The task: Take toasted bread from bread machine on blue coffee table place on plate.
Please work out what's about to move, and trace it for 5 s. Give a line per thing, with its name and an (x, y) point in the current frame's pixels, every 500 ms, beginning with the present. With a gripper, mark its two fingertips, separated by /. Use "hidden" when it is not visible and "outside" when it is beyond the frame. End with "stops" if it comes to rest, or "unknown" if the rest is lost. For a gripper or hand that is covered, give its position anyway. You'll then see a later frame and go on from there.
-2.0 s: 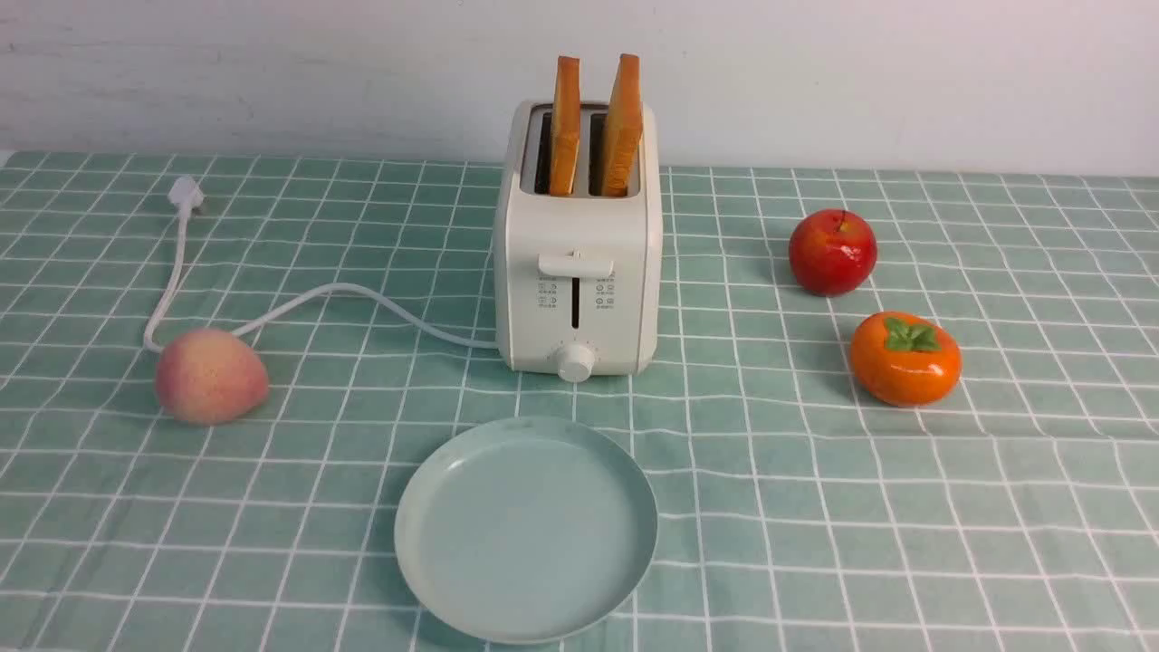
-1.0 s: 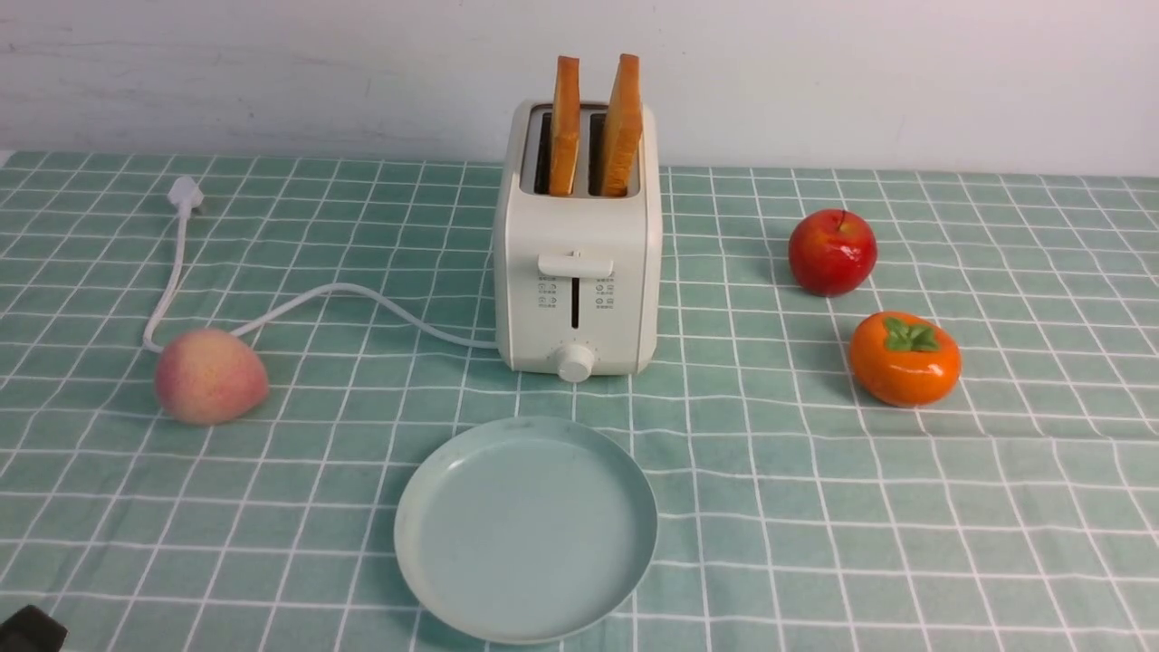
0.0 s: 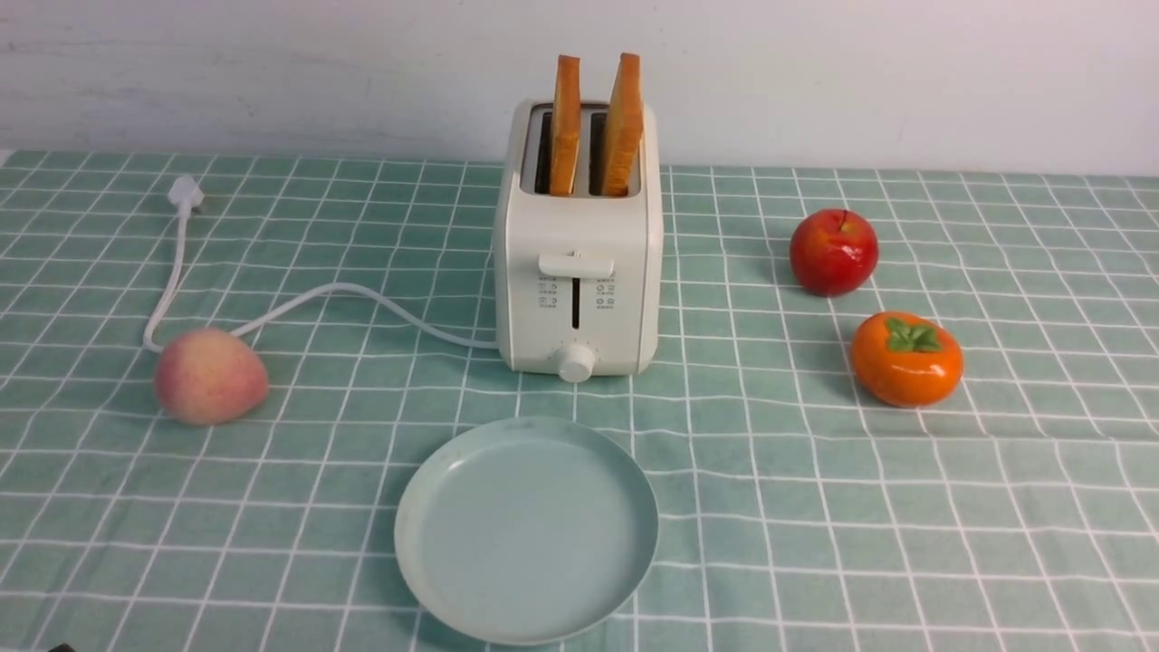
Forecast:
toasted bread slice: (621, 134) (621, 134) (621, 134) (621, 134) (621, 134) (621, 134) (676, 99) (619, 201) (529, 534) (556, 534) (572, 547)
robot's left gripper: outside outside outside (23, 591)/(23, 591) (30, 591)/(30, 591) (34, 595)/(34, 595) (35, 605)/(35, 605) (38, 601)/(38, 601) (65, 613)/(65, 613) (68, 629)/(68, 629) (75, 614)/(75, 614)
robot's right gripper: outside outside outside (889, 212)/(893, 212) (662, 110)/(719, 116) (604, 121)/(670, 129) (661, 29)/(673, 29) (673, 129)/(684, 132) (569, 459)/(579, 464) (578, 467)/(617, 479) (747, 277)/(794, 273)

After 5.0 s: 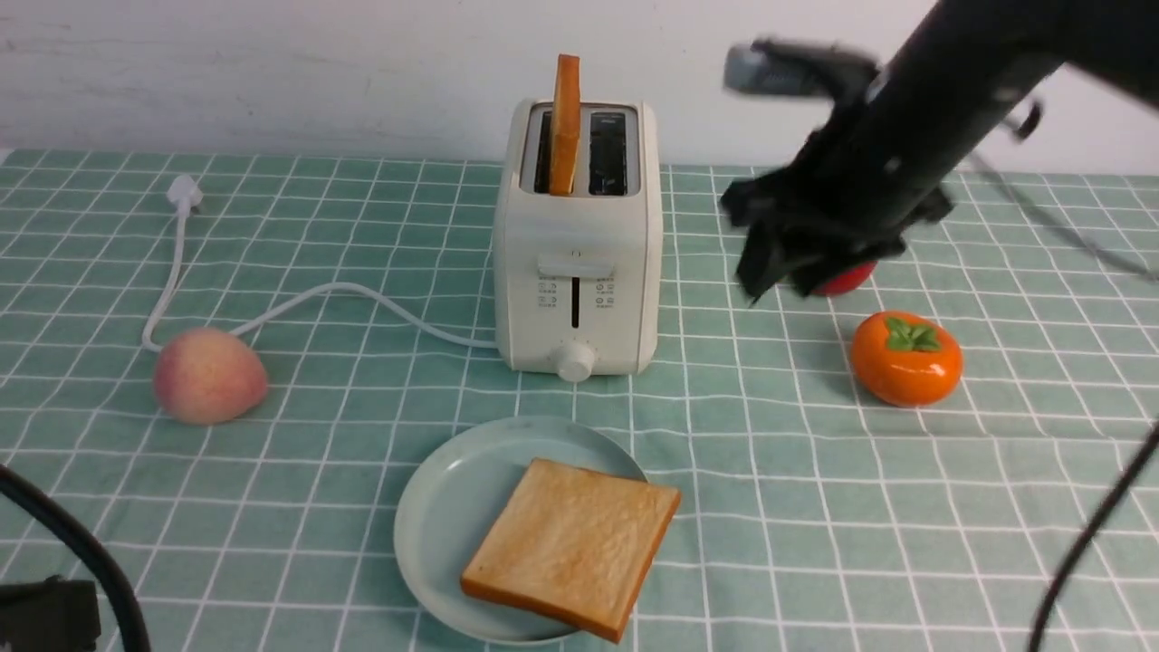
toasted bread slice: (572, 547) (572, 547) (572, 547) (572, 547) (572, 547) (572, 547) (572, 547) (572, 547) (585, 546) (603, 545) (607, 545)
toasted bread slice: (565, 134) (565, 134) (565, 134) (565, 134) (565, 134) (565, 134) (535, 154) (460, 204) (475, 313) (536, 451) (544, 503)
pale blue plate: (525, 529) (525, 529) (525, 529) (525, 529) (525, 529) (525, 529) (525, 529) (525, 529) (534, 530) (548, 532) (551, 532)
robot's left gripper: (75, 614)/(75, 614) (289, 331)/(289, 331) (506, 97)/(506, 97) (584, 130)/(643, 129) (572, 96)/(631, 97) (547, 101)/(608, 107) (559, 144)/(572, 147) (355, 5)/(372, 7) (479, 425)/(489, 420) (475, 476)/(503, 462) (312, 428)/(348, 421)
robot's right gripper: (747, 277)/(794, 273) outside outside outside outside outside outside outside outside stops

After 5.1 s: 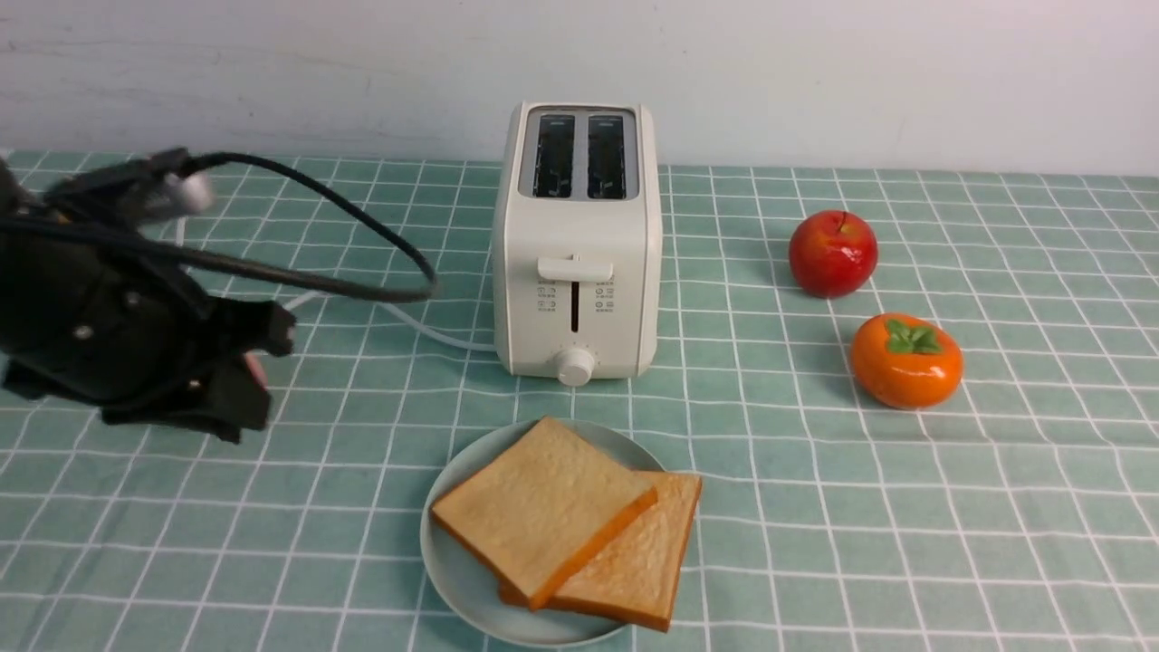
robot's left gripper: (251, 417)/(275, 413) outside outside outside outside outside outside stops

